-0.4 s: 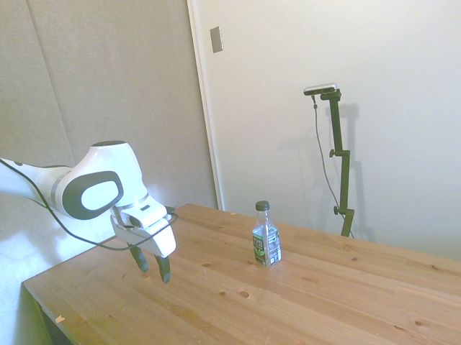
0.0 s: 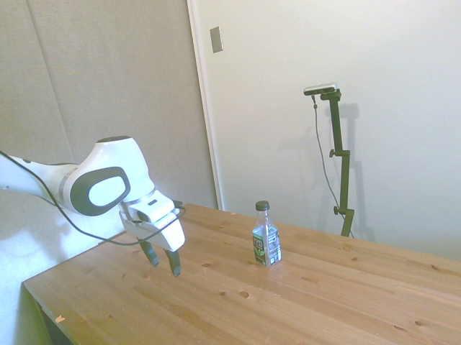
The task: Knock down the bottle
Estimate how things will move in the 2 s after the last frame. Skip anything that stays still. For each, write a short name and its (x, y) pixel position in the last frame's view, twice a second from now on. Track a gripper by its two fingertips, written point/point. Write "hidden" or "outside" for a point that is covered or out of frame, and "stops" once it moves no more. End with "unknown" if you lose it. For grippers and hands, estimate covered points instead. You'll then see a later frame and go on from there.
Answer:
gripper: (177, 271)/(158, 261) (220, 237)/(208, 230) (243, 222)/(238, 219) (252, 215)/(252, 215) (261, 210)/(261, 210)

